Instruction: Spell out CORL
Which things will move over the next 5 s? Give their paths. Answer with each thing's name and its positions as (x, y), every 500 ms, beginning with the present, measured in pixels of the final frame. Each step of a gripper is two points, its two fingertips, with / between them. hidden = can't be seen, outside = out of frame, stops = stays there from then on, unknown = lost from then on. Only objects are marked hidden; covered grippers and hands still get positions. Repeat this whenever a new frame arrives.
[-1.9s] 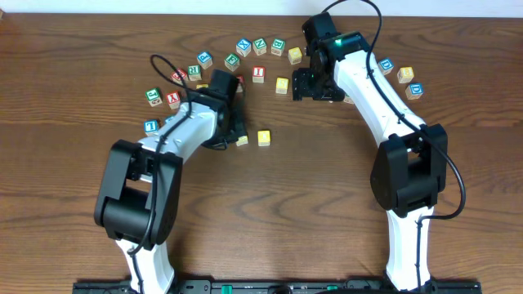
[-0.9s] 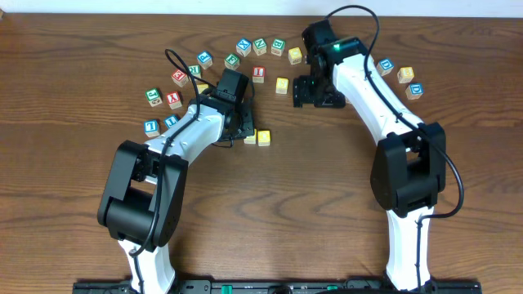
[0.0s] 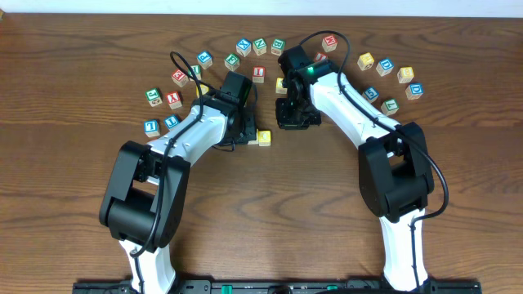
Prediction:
robot's left gripper: (242, 136)/(244, 136) (235, 130)/(236, 130) (213, 119)/(215, 119) (185, 112)/(186, 112) (184, 115)/(185, 114) (184, 115)/(185, 114) (183, 116)/(185, 115) (183, 116)/(185, 115) (184, 117)/(185, 116) (192, 120)/(193, 119) (195, 118)/(196, 118)
robot's right gripper: (288, 128)/(290, 128) (274, 114)/(275, 114) (257, 108)/(257, 108) (252, 115)/(252, 115) (248, 125)/(248, 125) (249, 126)/(249, 126) (250, 127)/(250, 127) (250, 128)/(250, 128) (257, 119)/(257, 119) (287, 114)/(287, 114) (276, 139)/(276, 139)

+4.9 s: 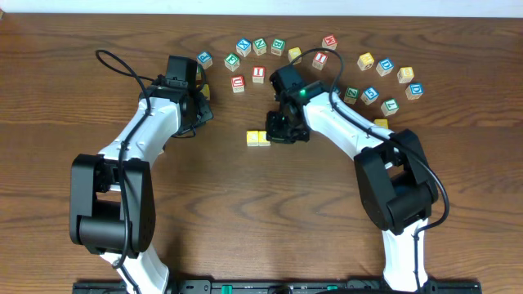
robot's left gripper: (195, 118)/(196, 118) (195, 118)/(196, 118) (195, 118)/(196, 118) (193, 111)/(195, 110) (179, 94)/(181, 94) (171, 90)/(173, 90) (163, 89)/(180, 87) (155, 94)/(188, 91) stops
robot's right gripper: (276, 139)/(276, 139) (274, 139)/(274, 139) (271, 140)/(271, 140) (282, 134)/(283, 134) (303, 91)/(334, 91) (301, 91)/(340, 89) (301, 90)/(340, 87) (312, 88)/(353, 86) (313, 87)/(353, 85) (311, 85)/(351, 84) (321, 90)/(361, 89)

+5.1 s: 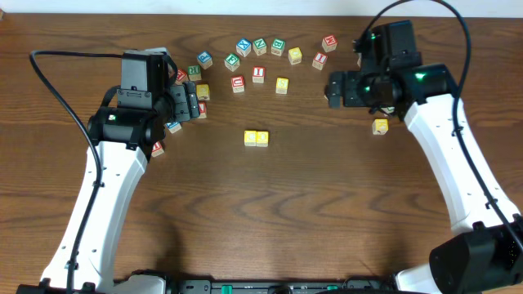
robot's left gripper: (152, 97)/(190, 94) (154, 99)/(191, 95) (154, 99)/(191, 95) (161, 83)/(198, 81) (174, 47)/(205, 46) (181, 50)/(210, 49) (182, 64)/(206, 62) (185, 68)/(203, 67) (186, 66)/(204, 64) (188, 69)/(202, 67) (190, 74)/(201, 73)
robot's right gripper: (326, 90)/(367, 90) (337, 91)/(378, 93) (337, 89)/(377, 91) (337, 88)/(377, 89) (337, 92)/(378, 94) (338, 98)/(379, 100) stops

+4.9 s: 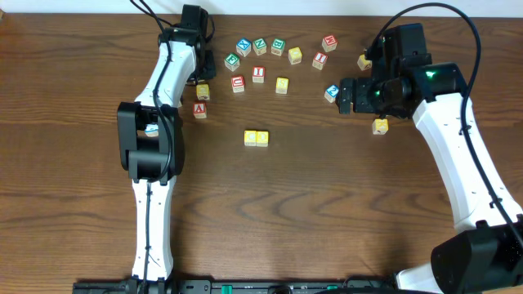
green R block: hidden hidden hidden (210, 75) (246, 96) hidden hidden hidden hidden (298, 139) (298, 139)
robot's left gripper: (189, 74)/(202, 73) (190, 76)/(200, 75) (186, 69)/(196, 68) (200, 77)/(211, 76) (242, 93)/(252, 97) (279, 111)/(287, 117) (299, 132)/(306, 138) (299, 133)/(306, 140) (299, 133)/(306, 140) (298, 130)/(308, 140) (266, 89)/(280, 97)
robot's right gripper: (338, 99)/(379, 101) (338, 99)/(379, 101) (338, 99)/(379, 100) (341, 95)/(382, 97) (373, 91)/(414, 98) (405, 89)/(446, 102) (406, 90)/(446, 104) (406, 91)/(446, 105) (406, 91)/(446, 105) (406, 91)/(446, 105) (398, 94)/(438, 104)

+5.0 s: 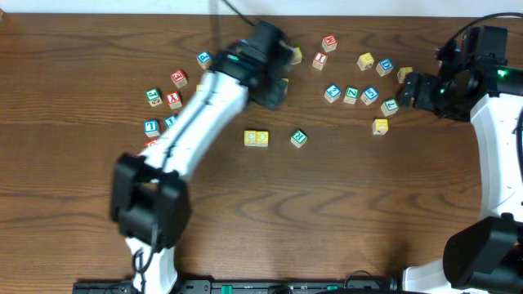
robot's left gripper: (266, 89)/(280, 97) (172, 58)/(191, 58) (151, 66)/(170, 64) stops
robot's right gripper: (398, 94)/(438, 104) (320, 110)/(354, 92) (289, 140)/(309, 122) (293, 144)/(307, 132) (299, 139)/(308, 135) (290, 136)/(297, 138) (276, 137)/(294, 142) (275, 137)/(304, 119) (275, 135)/(290, 111) (278, 143)/(287, 127) (279, 143)/(287, 128)

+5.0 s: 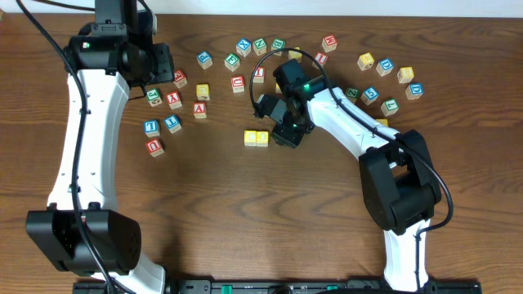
robot's right gripper: (279, 143)/(287, 128) (281, 139)/(289, 130) (284, 134)/(291, 131) (286, 140)/(297, 139) (277, 144)/(286, 144) (287, 140)/(297, 141) (292, 137)/(305, 135) (298, 129)/(303, 127) (296, 107)/(297, 107) (293, 120)/(294, 120) (285, 126)/(286, 126)

